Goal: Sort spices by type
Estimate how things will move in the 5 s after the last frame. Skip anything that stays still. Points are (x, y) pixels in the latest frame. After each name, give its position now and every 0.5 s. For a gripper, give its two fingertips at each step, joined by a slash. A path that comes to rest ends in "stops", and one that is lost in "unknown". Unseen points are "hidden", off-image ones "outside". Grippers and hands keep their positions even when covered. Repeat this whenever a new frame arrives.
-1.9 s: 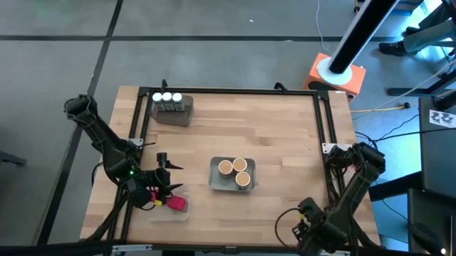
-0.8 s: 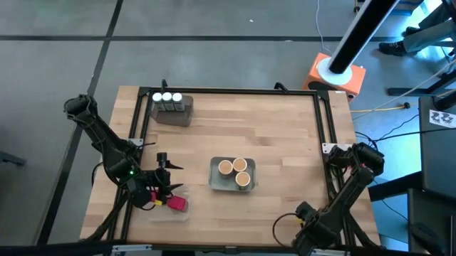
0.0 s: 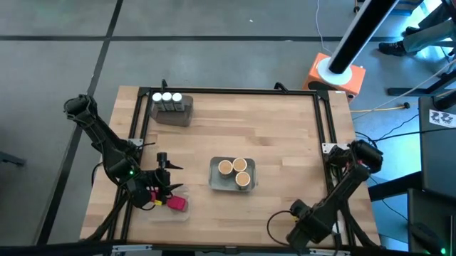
robot's right gripper: (312, 223)/(312, 222) (290, 216)/(290, 216) (274, 206)/(274, 206) (264, 205)/(264, 204) (259, 196)/(259, 195) (262, 205)/(263, 191) (268, 210)/(267, 195) (267, 211)/(264, 197) (259, 219)/(256, 204) (266, 217)/(261, 197) (273, 212)/(267, 193)

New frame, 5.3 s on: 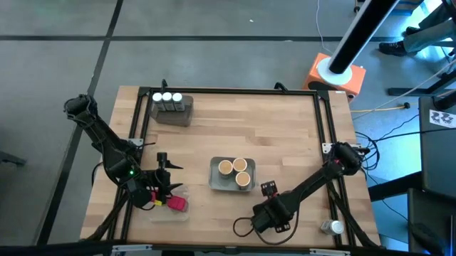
robot's left gripper: (184, 169)/(184, 183) (184, 169)/(184, 183) (184, 169)/(184, 183) (184, 169)/(184, 183) (184, 169)/(184, 183) (184, 169)/(184, 183) (184, 170)/(184, 183) (184, 170)/(184, 183) (184, 170)/(184, 183) (184, 170)/(184, 183) (179, 182)/(176, 196)
robot's right gripper: (275, 215)/(269, 196) (274, 216)/(271, 196) (269, 210)/(268, 191) (271, 207)/(271, 194) (267, 210)/(269, 200) (249, 214)/(250, 205) (233, 215)/(234, 204) (233, 213)/(235, 201) (234, 216)/(236, 204) (234, 216)/(236, 206) (218, 219)/(221, 208)

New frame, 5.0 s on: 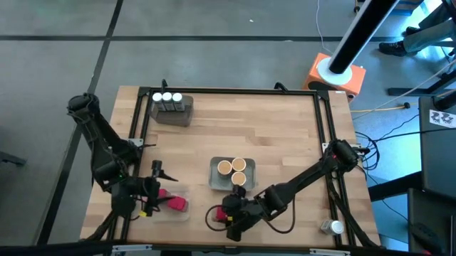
pink-lidded spice container: (223, 213) (205, 213) (194, 215) (188, 213) (181, 211) (179, 208) (179, 208) (170, 209) stops
pink-lidded spice container: (177, 203) (177, 203) (177, 203) (177, 201) (178, 199) (179, 195) stops
robot's left gripper: (179, 182)/(176, 196) (166, 182)/(164, 197) (164, 179)/(163, 193) stops
robot's right gripper: (218, 219)/(221, 208) (201, 219)/(203, 207) (192, 220)/(192, 208) (175, 226)/(175, 213) (174, 220)/(174, 208) (177, 213)/(178, 201) (178, 213)/(179, 199) (179, 216)/(180, 201) (209, 218)/(212, 204) (251, 205)/(258, 193) (279, 204)/(288, 194)

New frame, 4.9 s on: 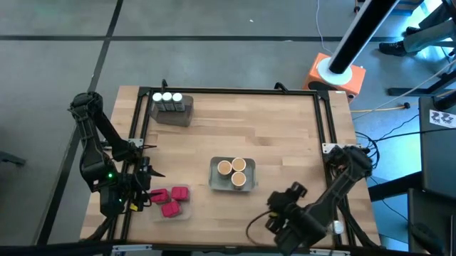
robot's right gripper: (270, 206)/(278, 195) (308, 214)/(316, 204) (313, 231)/(323, 219) (299, 239)/(311, 223) (307, 237)/(319, 221) (310, 241)/(324, 226) (322, 233)/(331, 215) (329, 232)/(335, 213) (334, 239)/(341, 220) (331, 237)/(338, 221) (330, 233)/(335, 225)

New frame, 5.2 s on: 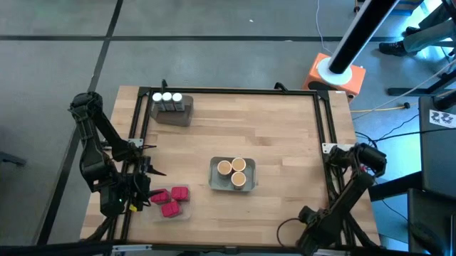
white-capped spice jar: hidden hidden hidden (274, 161) (264, 137) (262, 136) (260, 136) (257, 136) stops
robot's left gripper: (167, 176)/(165, 191) (167, 176)/(165, 190) (169, 171)/(168, 185) (176, 168)/(175, 181) (185, 168)/(184, 180) (190, 165)/(189, 177) (194, 166)/(193, 179) (196, 167)/(194, 179) (198, 161)/(197, 174) (208, 151)/(206, 164) (221, 130)/(222, 141)
robot's right gripper: (323, 232)/(329, 223) (300, 222)/(307, 214) (287, 188)/(293, 180) (275, 156)/(281, 149) (258, 141)/(264, 135) (252, 142)/(258, 137) (257, 145)/(263, 141) (252, 144)/(260, 138) (260, 141)/(267, 132) (263, 144)/(270, 135) (264, 142)/(270, 133)

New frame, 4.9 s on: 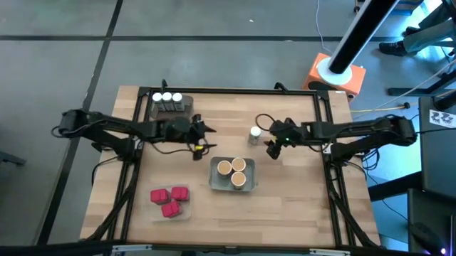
white-capped spice jar: (254, 135) (254, 135) (254, 135) (254, 135) (254, 135) (250, 127) (241, 117) (217, 102) (201, 97) (195, 100) (188, 103)
robot's left gripper: (217, 133)/(217, 145) (241, 129)/(240, 140) (256, 127)/(255, 138) (259, 126)/(258, 137) (260, 128)/(259, 138) (260, 128)/(259, 136) (248, 109)/(248, 118) (221, 91)/(222, 100) (200, 87)/(203, 94) (187, 90)/(193, 96) (187, 96)/(192, 102)

